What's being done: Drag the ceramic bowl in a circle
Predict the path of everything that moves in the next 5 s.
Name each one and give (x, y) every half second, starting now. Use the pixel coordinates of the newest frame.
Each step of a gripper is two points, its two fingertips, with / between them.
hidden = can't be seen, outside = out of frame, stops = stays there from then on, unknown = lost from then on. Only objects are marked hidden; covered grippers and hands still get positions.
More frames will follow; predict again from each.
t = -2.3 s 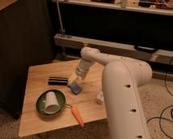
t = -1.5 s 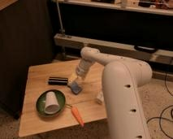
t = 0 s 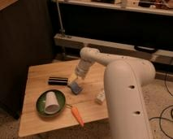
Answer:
green ceramic bowl: (51, 103) (51, 103) (51, 103) (51, 103) (51, 103) (51, 103) (51, 103) (51, 103) (52, 101) (57, 97) (64, 99)
white paper cup: (52, 103) (52, 103) (52, 103) (52, 103) (52, 103) (52, 103) (52, 103) (52, 103) (51, 101) (54, 97) (63, 98)
orange toy carrot: (77, 115) (77, 115) (77, 115) (77, 115) (77, 115) (77, 115) (77, 115) (77, 115) (77, 115) (77, 115) (77, 119)
robot's right gripper: (69, 84)/(80, 79) (64, 84)/(77, 78) (60, 92)/(73, 85) (56, 96)/(69, 89) (57, 97)/(67, 91) (58, 96)/(67, 91) (57, 97)/(67, 92) (58, 98)/(64, 95) (61, 93)/(62, 93) (66, 87)/(67, 86) (74, 91)/(75, 91)

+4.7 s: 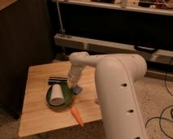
green ceramic bowl: (59, 95) (64, 101) (58, 106) (60, 100) (61, 94) (64, 93) (61, 104) (53, 106) (48, 101) (55, 94) (66, 92)
white paper cup: (57, 95) (64, 101) (57, 108) (58, 101) (60, 94) (64, 93) (60, 105) (52, 108) (48, 102) (53, 95) (65, 93)
orange toy carrot: (77, 115) (77, 121) (78, 125) (80, 130) (82, 135) (84, 137) stops
blue sponge: (75, 88) (75, 88) (75, 88) (76, 88) (77, 88) (80, 89) (82, 90) hidden hidden (82, 91) (83, 91)
robot's right gripper: (70, 87)/(70, 87) (74, 94)/(75, 94) (63, 98)/(64, 97) (56, 94)/(57, 93) (64, 84)/(65, 83) (76, 85)/(77, 85) (73, 95)/(74, 95) (61, 96)/(62, 95) (51, 88)/(52, 88) (60, 82)/(61, 82) (77, 84)/(77, 83)

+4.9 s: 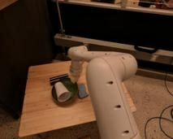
green ceramic bowl: (65, 91) (69, 98) (62, 111) (50, 114) (45, 102) (60, 96) (70, 96) (66, 110) (54, 116) (44, 107) (51, 98)
white paper cup: (62, 92) (69, 99) (61, 114) (49, 116) (44, 105) (60, 97) (72, 96) (64, 112) (53, 118) (43, 110) (50, 100)
blue sponge: (82, 91) (84, 91) (84, 91) (84, 91) hidden hidden (86, 91) (86, 91) (86, 91) hidden hidden
robot's right gripper: (74, 83)/(75, 82) (78, 90)/(79, 90) (68, 101)/(69, 101) (54, 99)/(55, 99) (52, 90)/(53, 89) (68, 82)/(68, 82) (79, 88)/(80, 87) (74, 99)/(75, 98) (59, 104)/(60, 103) (47, 94)/(48, 93) (56, 84)/(57, 84)

